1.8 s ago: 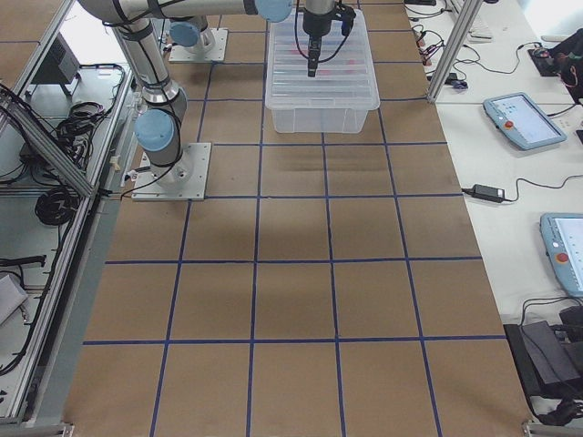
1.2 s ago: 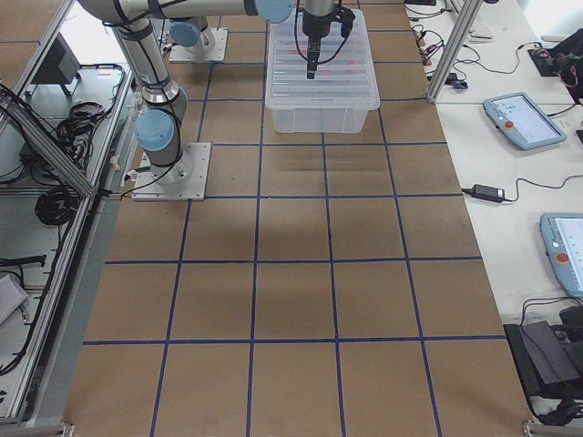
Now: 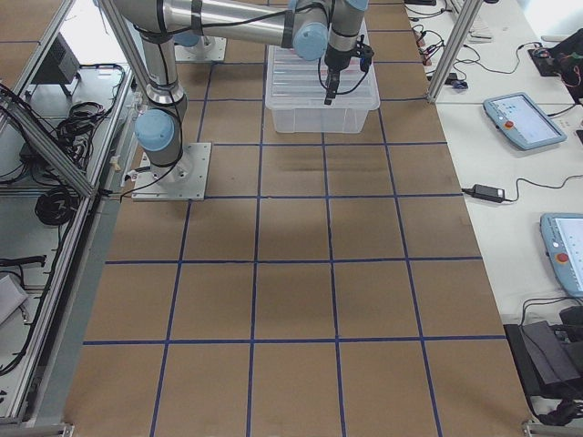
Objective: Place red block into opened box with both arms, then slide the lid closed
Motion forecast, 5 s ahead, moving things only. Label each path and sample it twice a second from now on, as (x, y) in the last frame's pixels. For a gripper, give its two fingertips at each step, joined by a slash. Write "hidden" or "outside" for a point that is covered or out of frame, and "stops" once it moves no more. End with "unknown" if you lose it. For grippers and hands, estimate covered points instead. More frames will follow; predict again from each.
clear plastic lid: (322, 57) (322, 57) (322, 63) (322, 70) (323, 76) (323, 81) (324, 87) (324, 90) stops
robot's left gripper: outside outside outside outside/(321, 7) (310, 9)/(319, 17) (311, 17)/(318, 24) (312, 24)/(316, 27) (319, 9)/(321, 12) outside (322, 3)/(324, 6) (320, 19)/(321, 23)
robot's right gripper: (330, 89)/(329, 107) (332, 101)/(331, 118) (333, 108)/(331, 125) (334, 114)/(332, 132) (336, 129)/(335, 148) (338, 137)/(339, 156) (338, 143)/(340, 162) (338, 145)/(340, 165) (338, 146)/(340, 166) (341, 143)/(343, 163) (346, 138)/(348, 158)

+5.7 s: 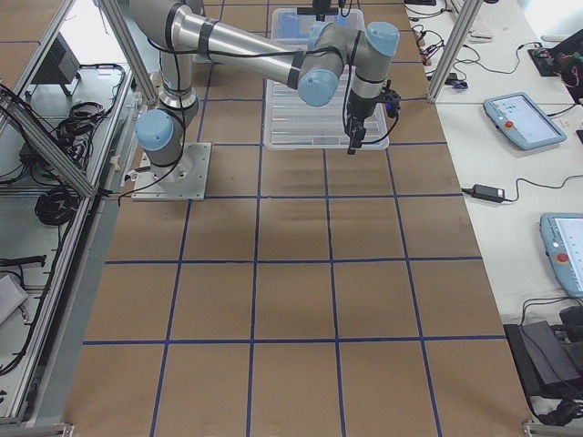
clear plastic lid: (324, 93) (324, 93) (324, 93) (324, 93) (324, 93) (324, 93) (324, 93) (324, 93) (324, 91) (324, 87) (324, 76)
robot's left gripper: (319, 32)/(319, 37) (316, 44)/(316, 48) (317, 48)/(318, 52) (323, 36)/(324, 46) (324, 19)/(325, 29) outside outside stops
robot's right gripper: (348, 135)/(351, 154) (350, 131)/(351, 152) (350, 133)/(351, 154) (349, 134)/(350, 155) (348, 139)/(349, 159) (347, 147)/(346, 169) (340, 153)/(338, 174) (332, 155)/(330, 177) (333, 150)/(330, 171) (333, 143)/(332, 164) (334, 129)/(332, 149)

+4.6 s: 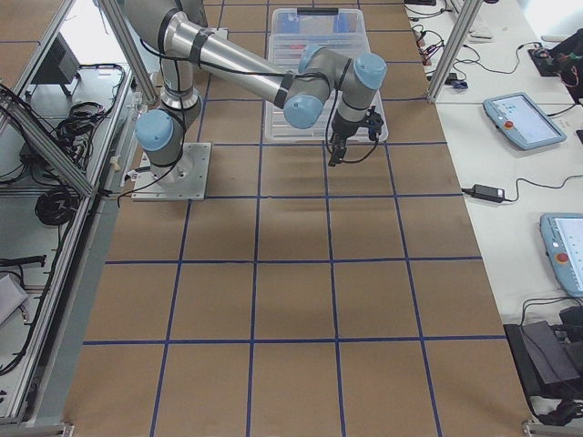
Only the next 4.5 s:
clear plastic lid: (324, 86) (323, 73) (322, 61) stops
robot's right gripper: (333, 141)/(332, 162) (334, 127)/(332, 147) (333, 113)/(330, 131) (333, 109)/(330, 127) (336, 98)/(333, 116) (323, 75)/(320, 94) (318, 64)/(314, 83) stops

